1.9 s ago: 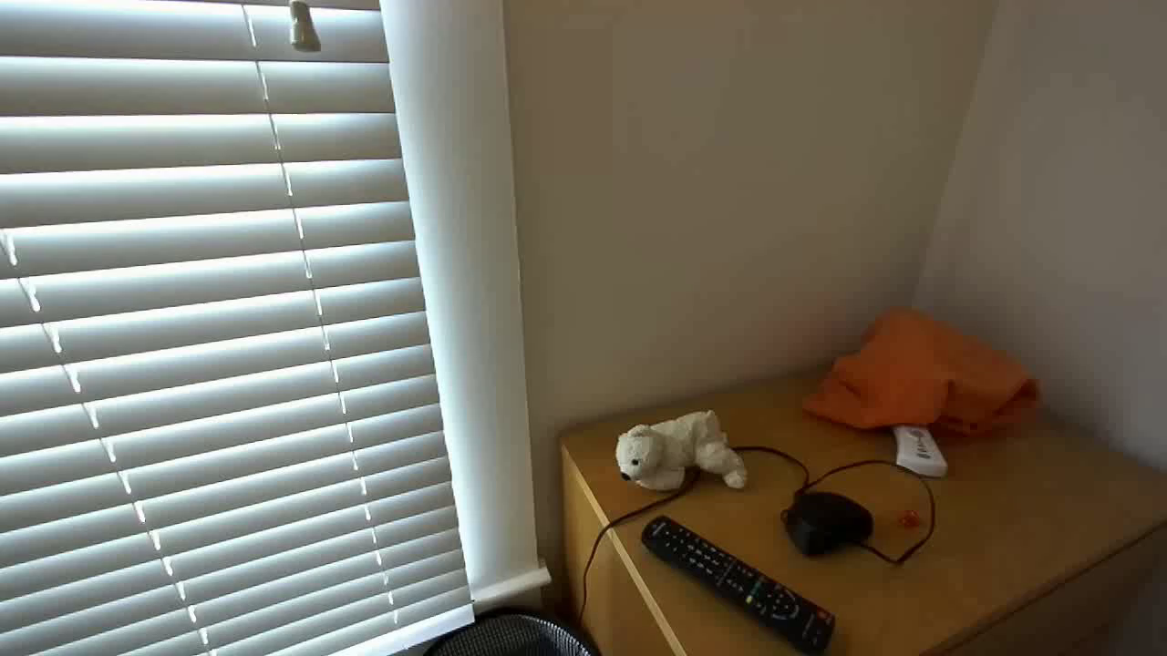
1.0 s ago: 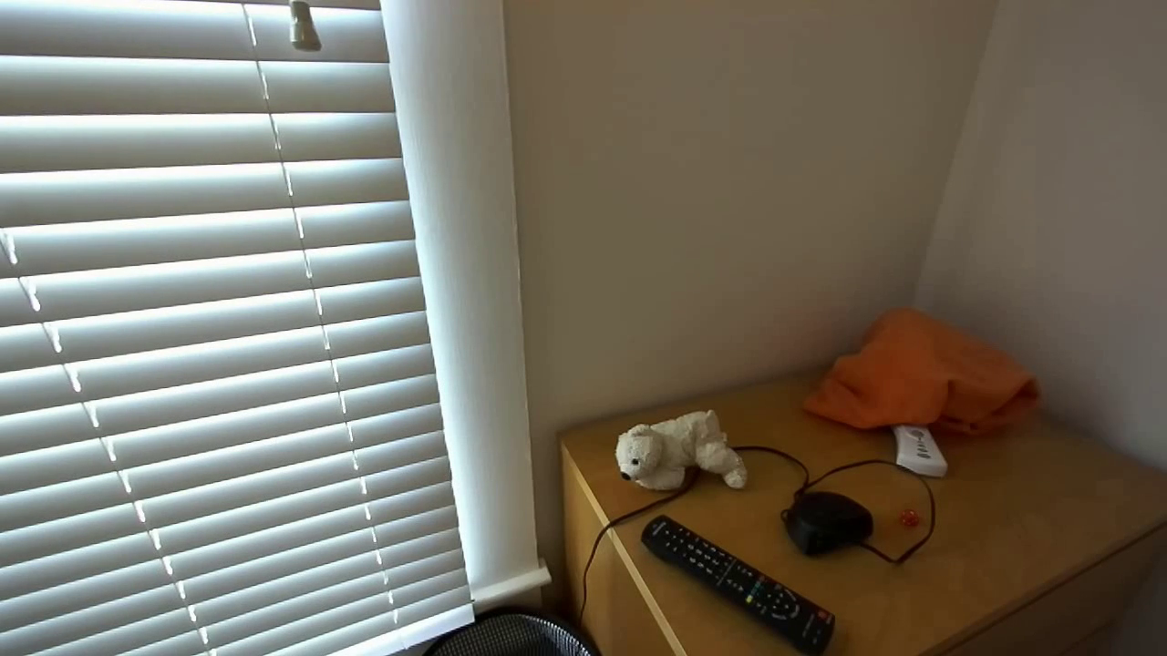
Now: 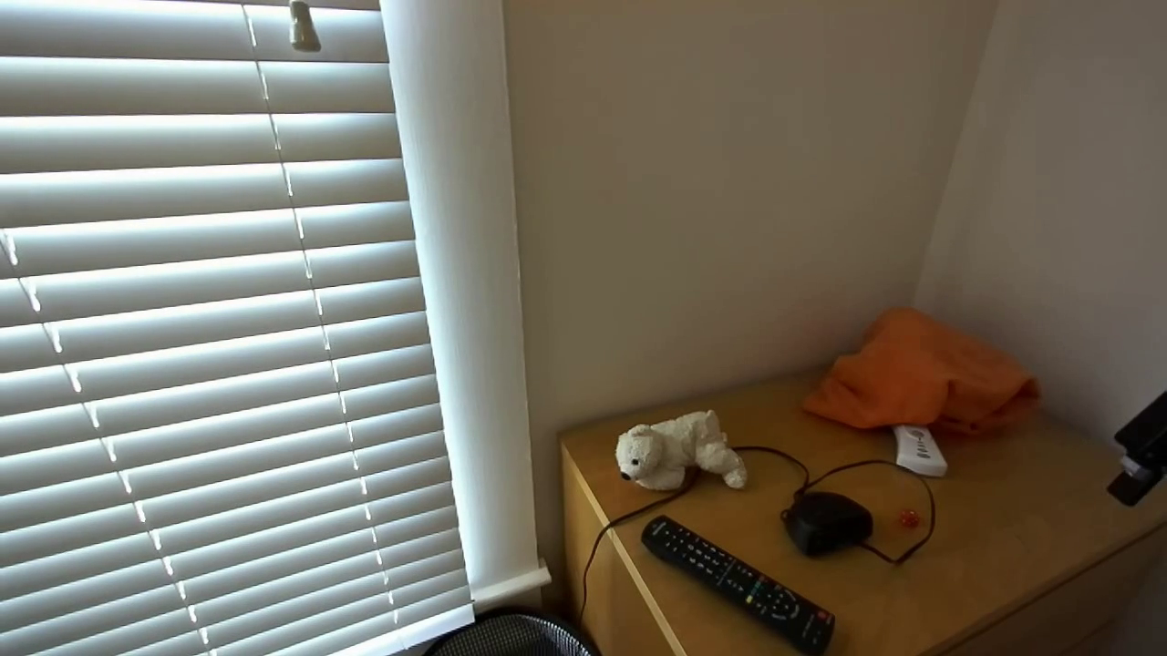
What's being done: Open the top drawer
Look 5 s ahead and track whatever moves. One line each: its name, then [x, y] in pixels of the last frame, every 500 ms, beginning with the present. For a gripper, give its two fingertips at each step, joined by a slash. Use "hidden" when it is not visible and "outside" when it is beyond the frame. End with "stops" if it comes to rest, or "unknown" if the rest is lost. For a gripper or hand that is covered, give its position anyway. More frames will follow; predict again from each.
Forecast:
gripper: [1120, 497]/[1165, 543] [1122, 568]/[1165, 619] [1135, 608]/[1165, 654] [1124, 606]/[1160, 654] [1105, 616]/[1136, 654] [1076, 615]/[1101, 654] [1065, 613]/[1087, 654] [1059, 612]/[1080, 654] [1054, 611]/[1074, 654] [1048, 605]/[1063, 654] [1042, 600]/[1055, 654]

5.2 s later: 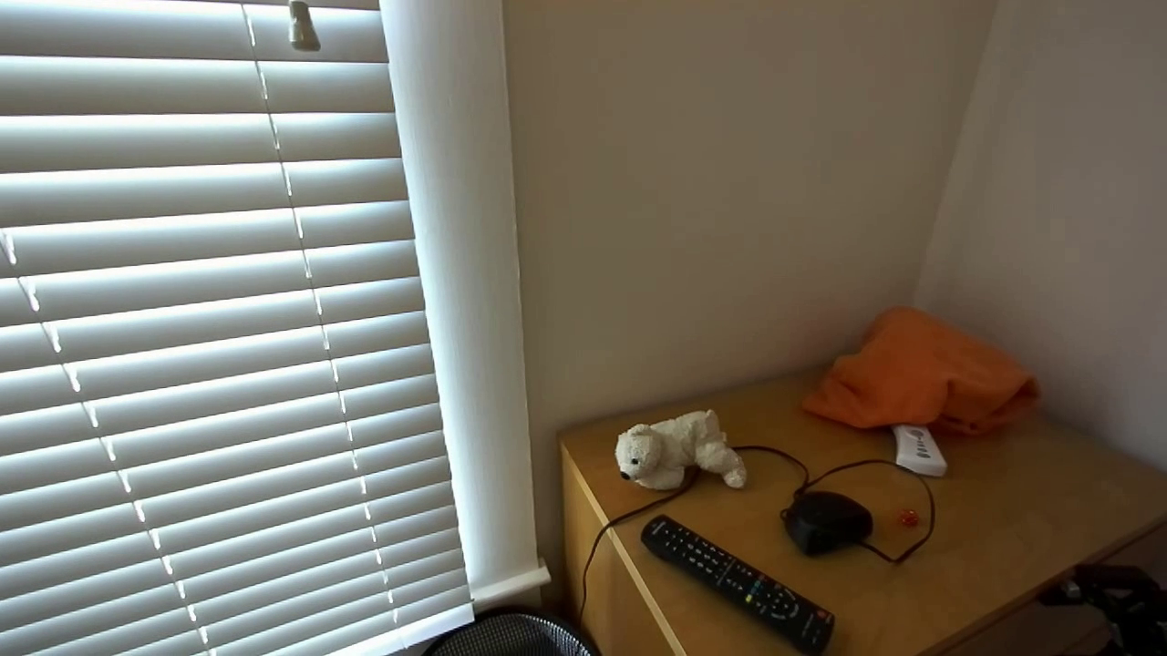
gripper: [1041, 600]/[1054, 654] [1041, 597]/[1054, 654] [1041, 596]/[1055, 654] [1051, 604]/[1066, 654] [1066, 618]/[1082, 654] [1119, 632]/[1134, 654] [1112, 625]/[1125, 654] [1072, 609]/[1085, 654] [1045, 598]/[1058, 654] stops

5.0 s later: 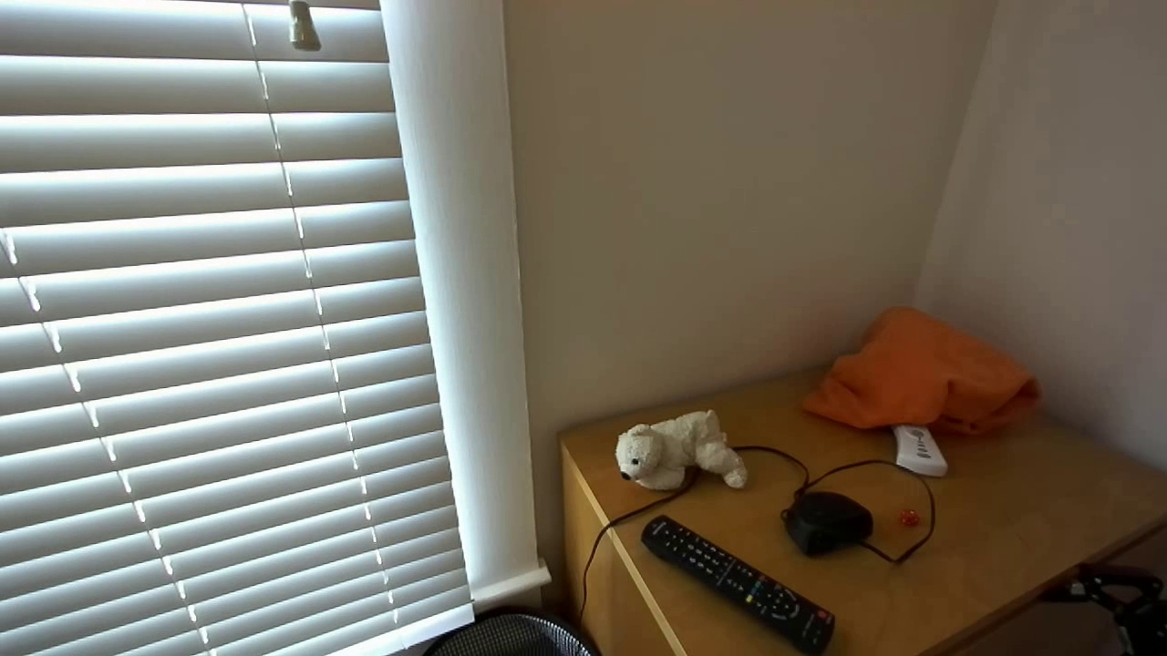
wooden dresser drawer: [1079, 612] [1083, 614] [1092, 618] [1100, 621] stops
gripper: [1041, 596]/[1056, 654] [1046, 599]/[1061, 654] [1081, 618]/[1096, 654] outside outside outside outside [1134, 594]/[1165, 645] [1123, 610]/[1162, 654] [1119, 619]/[1157, 654] [1134, 607]/[1165, 654]

